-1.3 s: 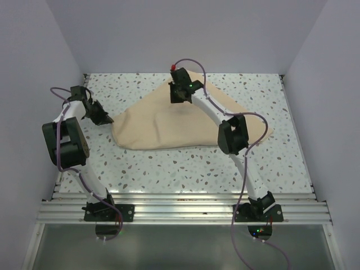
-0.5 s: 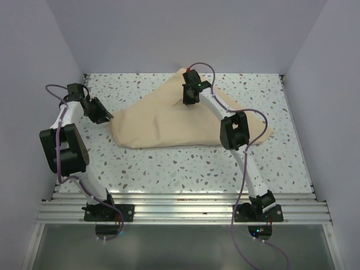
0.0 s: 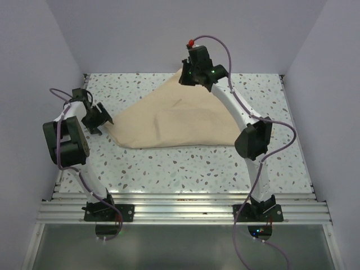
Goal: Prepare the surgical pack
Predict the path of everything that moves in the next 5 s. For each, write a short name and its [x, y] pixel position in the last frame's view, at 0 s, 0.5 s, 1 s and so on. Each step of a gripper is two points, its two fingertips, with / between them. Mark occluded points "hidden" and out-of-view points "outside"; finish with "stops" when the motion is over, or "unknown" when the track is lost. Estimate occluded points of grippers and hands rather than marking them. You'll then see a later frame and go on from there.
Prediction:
robot's left gripper: [102, 132]/[113, 123] [105, 128]/[113, 121] [117, 123]/[117, 122] [115, 126]/[119, 123] [110, 140]/[119, 132] [118, 140]/[125, 132] [121, 136]/[122, 136] [121, 128]/[122, 128] [125, 131]/[127, 130] [120, 133]/[126, 130] [114, 133]/[120, 127]
robot's right gripper: [179, 82]/[179, 82] [159, 105]/[159, 105] [152, 112]/[152, 112] [149, 119]/[149, 119] [149, 119]/[149, 119] [149, 121]/[149, 121] [147, 132]/[147, 132] [145, 133]/[146, 133] [148, 129]/[149, 129] stops

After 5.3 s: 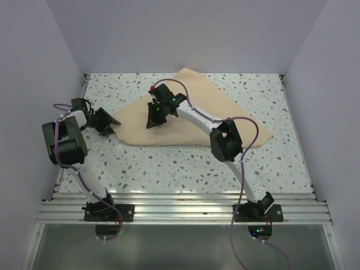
robot's left gripper: [115, 131]/[119, 124] [96, 133]/[104, 125] [99, 125]/[107, 118] [104, 122]/[112, 115] [106, 121]/[111, 116] [114, 121]/[114, 121] [113, 114]/[113, 114] [115, 114]/[115, 114] [109, 117]/[111, 116] [105, 124]/[112, 119] [104, 124]/[114, 119]

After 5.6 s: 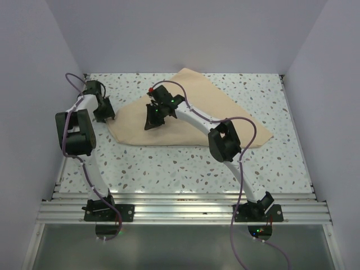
beige cloth wrap: [188, 116] [188, 116] [190, 116] [190, 116] [189, 116] [189, 116] [192, 116] [200, 115] stops
robot's left gripper: [106, 122]/[114, 119] [112, 117]/[112, 117] [119, 122]/[119, 122] [121, 117]/[121, 117] [121, 114]/[121, 114] [122, 110]/[122, 110] [135, 106]/[135, 106] [159, 97]/[159, 97] [177, 96]/[177, 96] [188, 102]/[188, 102] [192, 107]/[192, 107]
robot's right gripper: [145, 129]/[145, 129] [145, 129]/[145, 129] [145, 129]/[145, 129] [145, 129]/[145, 129] [140, 134]/[140, 134] [150, 138]/[150, 138] [163, 120]/[163, 120] [186, 126]/[186, 126] [198, 126]/[198, 126] [203, 126]/[203, 126] [204, 127]/[204, 127]

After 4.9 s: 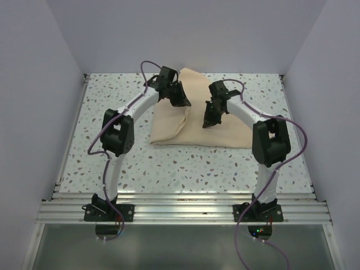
beige cloth wrap: [201, 115] [201, 115] [201, 115] [201, 115] [201, 115] [201, 115] [201, 115] [201, 115] [201, 115] [198, 114] [184, 110]
robot's left gripper: [191, 105]/[191, 105] [194, 107]/[194, 107] [197, 109]/[200, 107] [181, 100]/[181, 100] [177, 130]/[177, 130] [184, 134]/[184, 134] [184, 127]/[184, 127] [182, 130]/[182, 130] [186, 125]/[186, 125] [192, 126]/[192, 126] [192, 126]/[192, 126]
robot's right gripper: [204, 127]/[204, 127] [206, 127]/[206, 127] [208, 126]/[208, 126] [199, 113]/[199, 113] [192, 115]/[192, 115] [218, 113]/[219, 113] [261, 124]/[273, 134] [263, 133]/[273, 142] [264, 129]/[269, 133] [253, 122]/[253, 122] [196, 84]/[196, 84]

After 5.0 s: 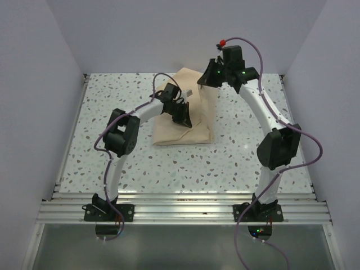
robot's left gripper: [192, 126]/[192, 126] [191, 125]/[191, 125] [154, 114]/[156, 114] [152, 135]/[154, 134] [154, 132]/[156, 132] [157, 112]/[158, 112] [171, 121]/[171, 121] [165, 132]/[165, 132] [156, 115]/[156, 115] [154, 92]/[154, 92] [163, 97]/[163, 97]
robot's right gripper: [199, 83]/[199, 83] [180, 98]/[180, 98] [178, 97]/[178, 97] [160, 110]/[160, 110] [159, 120]/[161, 121] [172, 113]/[181, 116] [184, 134]/[184, 134] [194, 133]/[194, 133] [202, 135]/[202, 135] [199, 92]/[199, 92] [201, 102]/[201, 102]

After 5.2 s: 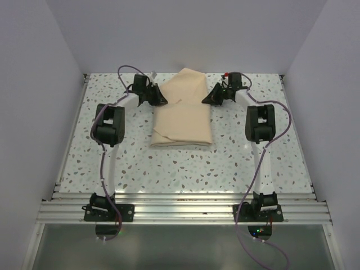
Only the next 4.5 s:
beige cloth wrap: [182, 110] [184, 117] [183, 118] [183, 118] [183, 118] [183, 119] [183, 119] [185, 130] [186, 133] [187, 137]
robot's left gripper: [167, 103]/[167, 103] [164, 114]/[164, 114] [156, 107]/[160, 106] [149, 101]/[155, 99] [155, 96]/[159, 94] [159, 94]/[159, 94] [157, 94]/[157, 94] [159, 114]/[160, 114] [160, 122]/[160, 122] [161, 133]/[163, 133]
robot's right gripper: [202, 102]/[203, 103] [202, 107]/[202, 107] [203, 101]/[209, 105] [199, 86]/[210, 92] [191, 87]/[199, 91] [192, 90]/[193, 91] [193, 87]/[194, 88] [198, 107]/[198, 107] [200, 117]/[202, 118] [202, 128]/[206, 131]

